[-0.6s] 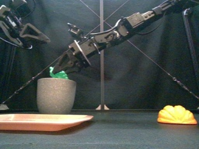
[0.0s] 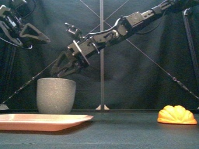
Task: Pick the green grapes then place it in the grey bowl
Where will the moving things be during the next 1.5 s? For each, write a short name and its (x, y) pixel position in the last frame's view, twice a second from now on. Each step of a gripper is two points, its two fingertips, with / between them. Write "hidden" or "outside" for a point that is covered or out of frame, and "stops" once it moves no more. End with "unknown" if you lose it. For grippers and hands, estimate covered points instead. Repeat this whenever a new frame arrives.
right gripper: (51, 74)/(58, 77) (83, 47)/(86, 54) (100, 47)/(101, 54) (113, 47)/(113, 54)

